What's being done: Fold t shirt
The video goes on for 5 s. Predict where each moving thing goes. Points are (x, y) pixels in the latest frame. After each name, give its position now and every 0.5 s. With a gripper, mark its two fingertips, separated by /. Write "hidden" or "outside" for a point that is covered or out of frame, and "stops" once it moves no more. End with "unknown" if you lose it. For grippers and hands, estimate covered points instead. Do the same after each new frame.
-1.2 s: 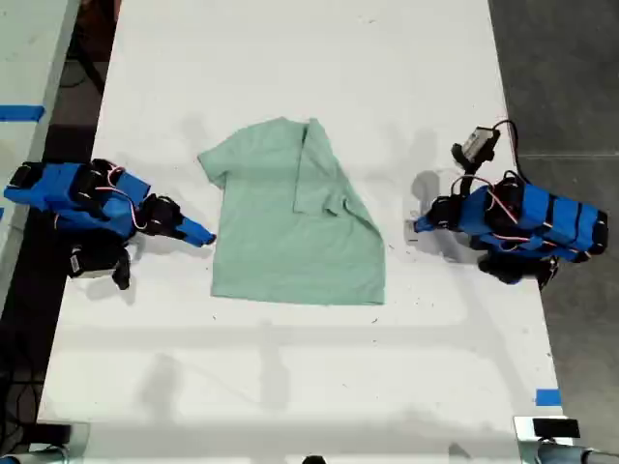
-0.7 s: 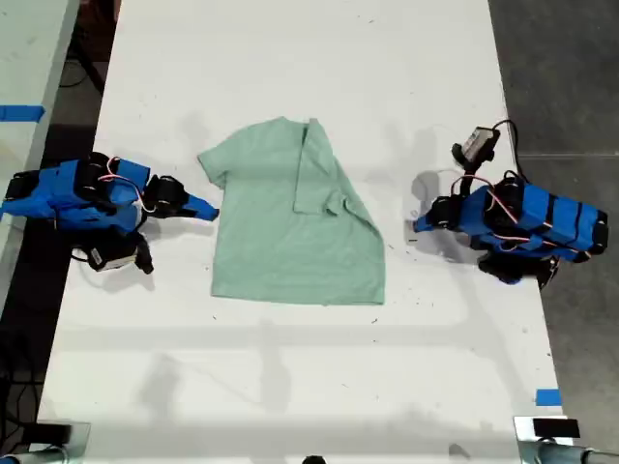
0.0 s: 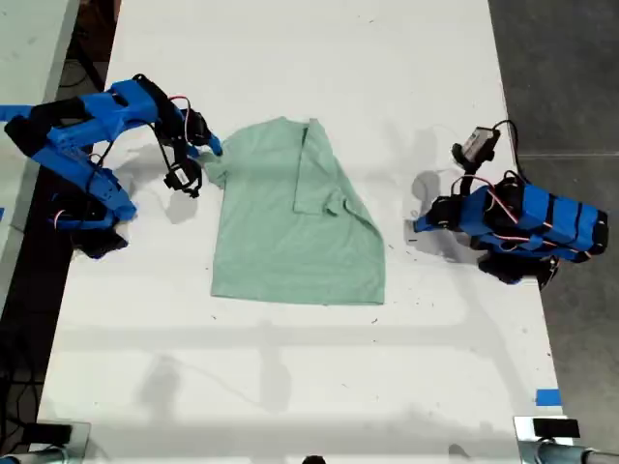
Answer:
robot's left gripper: (211, 145)/(224, 144) (213, 140)/(214, 140) (282, 160)/(283, 160) (264, 130)/(264, 130) (215, 186)/(216, 185) (216, 204)/(220, 200) (216, 205)/(220, 201) (216, 205)/(220, 201) (216, 203)/(220, 200) (214, 219)/(218, 215) (213, 214)/(213, 214)

